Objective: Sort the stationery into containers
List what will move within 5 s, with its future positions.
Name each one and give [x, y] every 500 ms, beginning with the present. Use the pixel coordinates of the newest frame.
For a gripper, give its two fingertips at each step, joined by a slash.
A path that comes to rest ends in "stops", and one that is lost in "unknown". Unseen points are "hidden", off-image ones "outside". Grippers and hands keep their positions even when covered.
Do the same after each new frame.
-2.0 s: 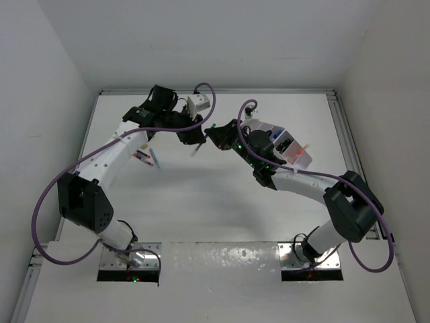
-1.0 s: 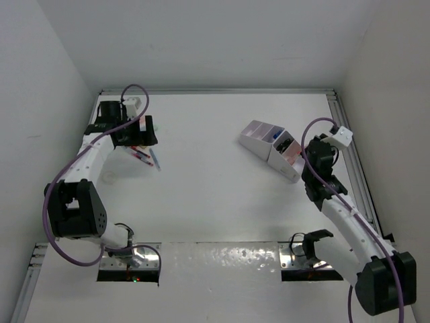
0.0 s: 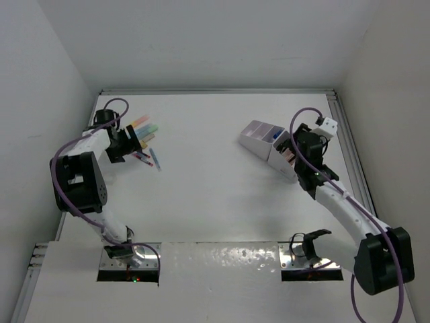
pink pen: [140, 158] [140, 159] [139, 159] [134, 163] [126, 169] [147, 138] [205, 139] [212, 137] [221, 137] [298, 153] [297, 153]
light blue pen: [136, 154] [136, 154] [136, 154] [135, 154] [133, 153] [128, 158] [125, 165] [119, 170] [116, 173] stops
robot's left gripper: [125, 160]/[141, 152] [130, 161]/[140, 155] [134, 162]/[142, 158] [133, 163]/[136, 161] [126, 170]/[127, 169] [164, 114]/[166, 115] [210, 137]/[211, 139] [213, 136]/[214, 137] [207, 128]/[219, 141] [116, 157]/[138, 148] [100, 185]/[120, 169]
robot's right gripper: [295, 134]/[307, 141] [298, 133]/[308, 137] [300, 134]/[311, 139] [301, 134]/[313, 139] [301, 135]/[313, 140] [244, 129]/[259, 127] [213, 117]/[222, 115] [211, 120]/[219, 119] [217, 124]/[218, 124] [303, 121]/[305, 122] [306, 140]/[307, 141]

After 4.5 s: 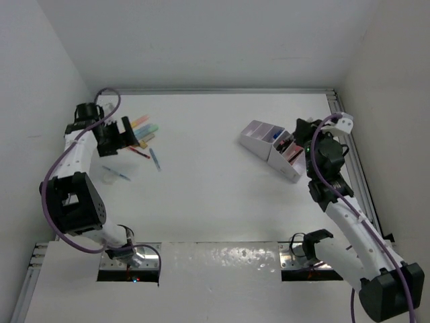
light blue pen: [116, 173] [116, 173] [116, 173] [116, 173] [116, 173] [110, 174] [114, 161] [170, 118] [197, 123] [210, 125] [234, 133]
robot's left gripper: [119, 152]/[141, 144] [101, 185]/[120, 169] [100, 187]/[120, 172] [105, 184]/[124, 171] [110, 187]/[124, 176] [117, 181]/[120, 178] [122, 171]/[123, 170] [165, 128]/[166, 129] [190, 138]/[191, 139] [185, 131]/[200, 147] [143, 157]/[166, 158]
robot's right gripper: [299, 120]/[301, 120] [307, 140]/[308, 141] [303, 136]/[305, 137] [294, 137]/[306, 142] [293, 127]/[309, 131] [299, 128]/[316, 132] [284, 133]/[300, 134] [225, 130]/[237, 127] [195, 119]/[205, 117] [199, 121]/[199, 121] [298, 122]/[300, 123]

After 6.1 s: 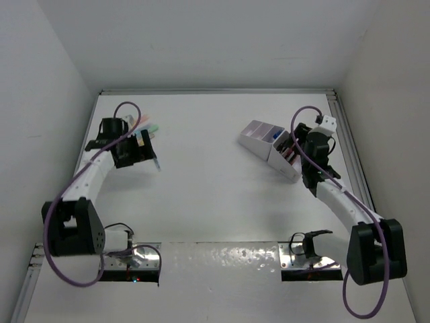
red pen: hidden [137, 151] [137, 152] [134, 154] [128, 153] [177, 137] [209, 135] [248, 129] [286, 130] [297, 151] [293, 152]
robot's left gripper: [133, 163]/[155, 157] [135, 154]/[144, 150] [134, 156]/[144, 151] [133, 158]/[135, 157] [128, 167]/[130, 166] [184, 127]/[185, 128] [209, 141]/[210, 142] [216, 138]/[218, 141] [168, 136]/[190, 144] [141, 142]/[165, 143] [124, 129]/[149, 131]
robot's right gripper: [292, 134]/[307, 139] [289, 131]/[306, 135] [285, 132]/[303, 136] [290, 130]/[309, 134] [282, 139]/[299, 140] [231, 135]/[245, 132] [209, 132]/[222, 129] [216, 127]/[217, 127] [304, 121]/[306, 121] [305, 136]/[306, 136] [291, 141]/[300, 144]

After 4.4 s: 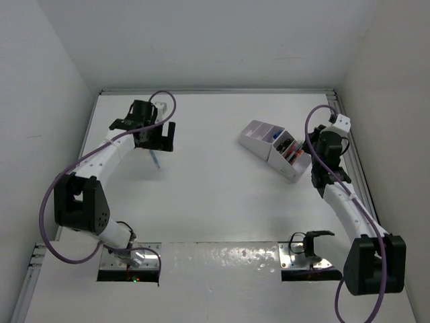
blue utility knife: [155, 159] [155, 159] [155, 159] [155, 159] [156, 159] hidden [213, 135] [215, 138] [218, 139] [227, 144] [237, 148]
robot's left gripper: [148, 146]/[171, 149] [134, 139]/[158, 138] [122, 124]/[146, 125] [145, 162]/[163, 161] [156, 166]/[159, 166] [170, 158]/[172, 158] [209, 145]/[210, 147] [210, 149]/[212, 150] [213, 152]/[214, 154] [215, 160]/[216, 162] [206, 148]/[220, 167]
robot's right gripper: [309, 135]/[310, 135] [296, 142]/[297, 143] [291, 135]/[306, 139] [280, 133]/[296, 135] [278, 137]/[295, 138] [260, 138]/[275, 137] [221, 126]/[233, 128] [225, 132]/[232, 133] [216, 142]/[226, 140] [216, 138]/[219, 138] [238, 135]/[240, 135]

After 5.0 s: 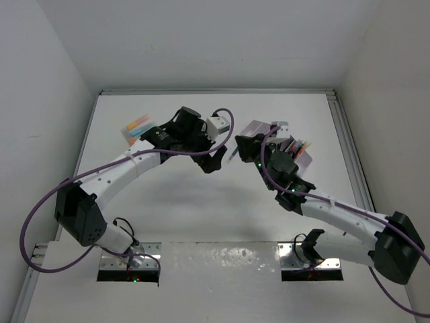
blue utility knife: [237, 148] [281, 147] [290, 148] [286, 146] [284, 145] [284, 145] hidden hidden hidden hidden hidden
robot's left gripper: [206, 148]/[220, 167] [172, 136]/[194, 147] [164, 134]/[187, 144] [161, 134]/[184, 144] [150, 133]/[174, 139] [124, 127]/[139, 127] [86, 166]/[95, 163] [89, 172]/[98, 170] [133, 141]/[142, 140] [139, 148]/[147, 145] [142, 147]/[145, 146]
robot's right gripper: [238, 135]/[240, 135] [304, 134]/[306, 135] [309, 137]/[311, 138] [295, 140]/[304, 144] [292, 129]/[301, 131] [277, 118]/[281, 118] [257, 128]/[262, 128] [248, 130]/[254, 129] [252, 132]/[258, 131] [255, 138]/[261, 137] [258, 137]/[263, 136]

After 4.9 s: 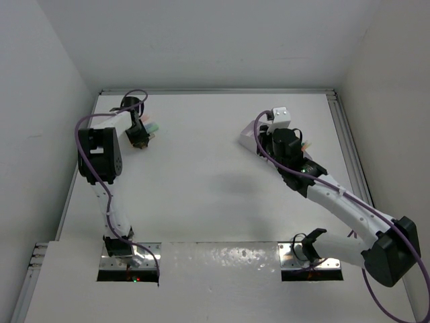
yellow eraser: [142, 145] [151, 128] [228, 109] [253, 111] hidden hidden [251, 132] stops
robot's left gripper: [142, 147]/[145, 146] [144, 139]/[148, 137] [243, 103]/[246, 104] [253, 118]/[257, 119] [251, 126]/[254, 127] [249, 123]/[256, 127] [212, 97]/[224, 99] [157, 128]/[167, 130] [150, 133]/[159, 135] [144, 136]/[152, 137] [149, 139]/[154, 140]
robot's right gripper: [257, 137]/[263, 136] [262, 137]/[268, 136] [278, 145]/[284, 145] [290, 150]/[296, 150] [290, 151]/[296, 151] [289, 151]/[296, 151] [283, 152]/[291, 151] [278, 151]/[287, 150] stops

